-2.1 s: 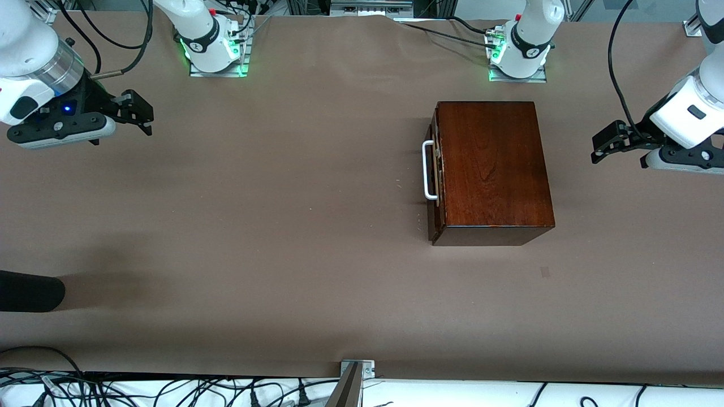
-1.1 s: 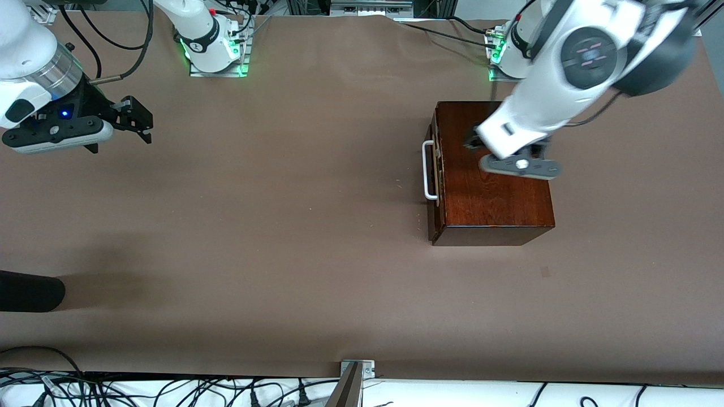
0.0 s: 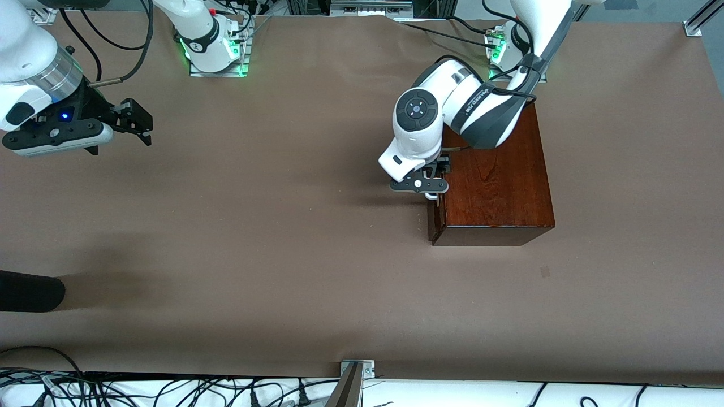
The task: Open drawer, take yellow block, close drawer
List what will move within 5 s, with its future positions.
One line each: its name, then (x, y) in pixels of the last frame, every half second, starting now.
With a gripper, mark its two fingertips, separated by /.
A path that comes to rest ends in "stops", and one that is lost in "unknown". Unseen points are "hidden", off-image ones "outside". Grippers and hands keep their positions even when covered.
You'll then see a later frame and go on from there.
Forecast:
wooden drawer with white handle: (482, 172) (482, 172) (482, 172) (480, 172) (470, 172) (457, 172) (447, 172) stops
yellow block: hidden hidden hidden hidden hidden (427, 154) (418, 155) stops
robot's left gripper: (403, 168)/(437, 169) (403, 167)/(436, 167) (399, 165)/(431, 165) (399, 167)/(430, 167) (384, 168)/(415, 167) (361, 170)/(392, 169) (356, 173)/(387, 172) (363, 157)/(397, 155) (453, 154)/(494, 157) (545, 162)/(590, 166) (599, 151)/(647, 149)
robot's right gripper: (98, 151)/(147, 142) (98, 151)/(147, 142) (98, 151)/(146, 142) (98, 151)/(146, 142) (98, 151)/(146, 142) (98, 151)/(146, 142) (98, 151)/(146, 142) (99, 152)/(147, 143) (114, 163)/(160, 155) (180, 178)/(217, 162) (311, 152)/(332, 122)

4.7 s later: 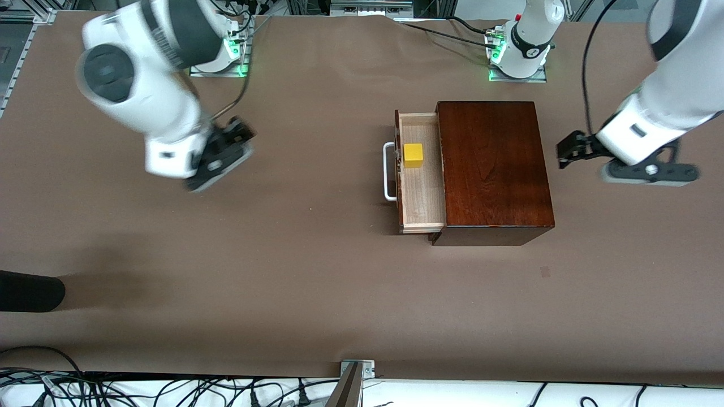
yellow block: (413, 155) (413, 155) (413, 155) (413, 155) (413, 157) (413, 150) (409, 139) (319, 159) (200, 192) (196, 185) (207, 187)
robot's left gripper: (565, 161)/(612, 163) (597, 151)/(644, 149) (596, 151)/(643, 150) (594, 150)/(641, 149) (594, 150)/(641, 149) (593, 149)/(640, 149) (592, 148)/(639, 148) (577, 139)/(624, 141) (491, 114)/(526, 134) (398, 101)/(424, 128) (371, 130)/(381, 163)
robot's right gripper: (214, 171)/(247, 148) (342, 150)/(359, 120) (397, 147)/(401, 118) (416, 157)/(416, 129) (415, 171)/(413, 144) (414, 168)/(412, 152) (412, 150)/(412, 133) (312, 172)/(323, 152) (188, 200)/(209, 182) (183, 185)/(203, 179) (204, 190)/(222, 187)

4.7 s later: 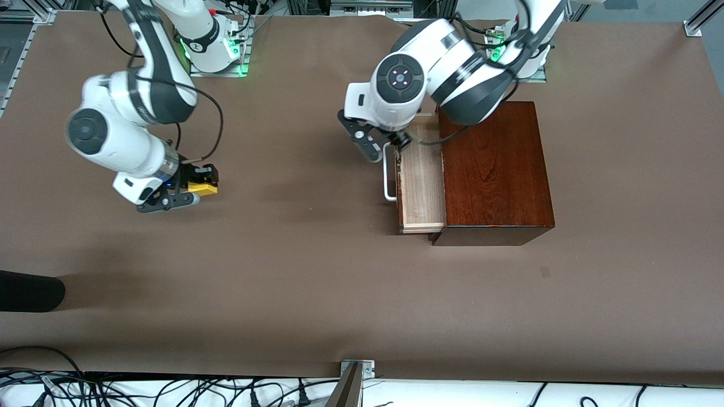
wooden drawer with white handle: (442, 172) (442, 172) (442, 172) (450, 172) (471, 172) (479, 172) stops
yellow block: (204, 184) (210, 190) (214, 195) (208, 201) stops
robot's left gripper: (376, 112)/(398, 140) (376, 139)/(378, 172) (381, 157)/(374, 187) (387, 155)/(380, 185) (415, 155)/(411, 187) (424, 155)/(420, 187) (428, 155)/(425, 187) (443, 148)/(444, 184) (530, 147)/(546, 187) (592, 137)/(630, 169) (602, 136)/(650, 145)
robot's right gripper: (194, 187)/(213, 184) (207, 191)/(224, 189) (206, 197)/(223, 196) (198, 203)/(215, 201) (158, 202)/(191, 196) (111, 170)/(150, 164) (80, 149)/(125, 141) (72, 149)/(119, 142) stops

